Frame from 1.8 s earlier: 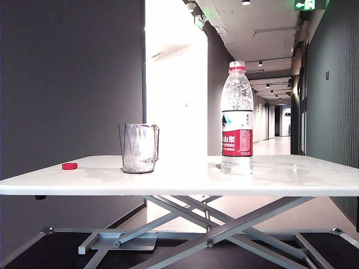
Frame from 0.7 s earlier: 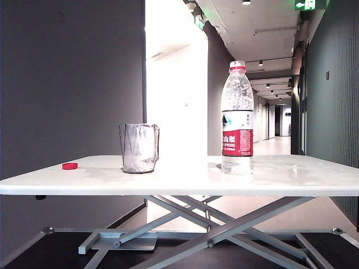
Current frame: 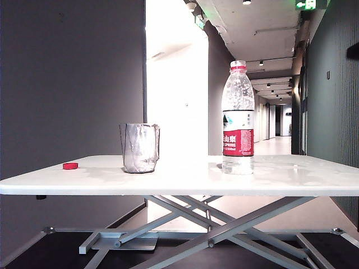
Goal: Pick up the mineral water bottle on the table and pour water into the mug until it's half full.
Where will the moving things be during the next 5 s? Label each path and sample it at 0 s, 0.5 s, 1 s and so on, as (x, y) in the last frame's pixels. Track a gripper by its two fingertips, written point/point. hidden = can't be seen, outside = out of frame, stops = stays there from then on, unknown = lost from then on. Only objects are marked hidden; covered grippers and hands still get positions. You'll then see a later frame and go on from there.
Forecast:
clear water bottle with red label: (237, 119) (237, 119) (237, 119) (237, 119) (237, 119) (237, 119) (237, 119) (237, 119) (235, 119) (232, 116) (218, 114)
robot's right gripper: (352, 51)/outside (319, 60)/(356, 73) (271, 86)/(302, 95) (240, 113)/(265, 119) (227, 128)/(250, 133) (223, 125)/(245, 130) (222, 126)/(244, 129) (224, 126)/(239, 128) (224, 126)/(236, 128) (224, 124)/(234, 126) (209, 122)/(220, 122)

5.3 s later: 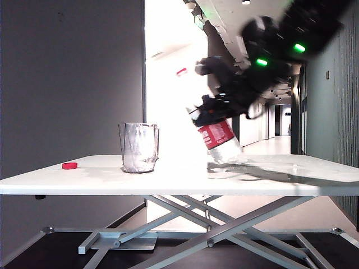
clear water bottle with red label: (205, 115) (203, 115) (197, 116) (200, 118) (202, 116) (202, 113) (202, 112) (202, 109) (199, 107) (197, 106) (203, 112)
robot's right gripper: (198, 123)/(209, 119) (201, 125)/(211, 116) (195, 126)/(202, 114) (203, 129)/(207, 115) (207, 127)/(207, 112) (207, 123)/(206, 108) (208, 121)/(206, 107) (207, 118)/(206, 103) (200, 119)/(203, 104) (188, 116)/(201, 111) (186, 127)/(198, 127)

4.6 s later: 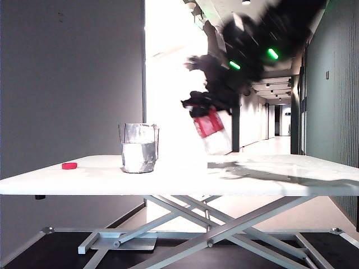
clear water bottle with red label: (201, 108) (203, 113) (205, 118) stops
robot's right gripper: (191, 115)/(204, 111) (186, 127)/(197, 127) (195, 127)/(209, 129) (188, 133)/(208, 136) (224, 113)/(243, 121) (278, 61)/(278, 61) (352, 45)/(353, 45) outside outside outside outside

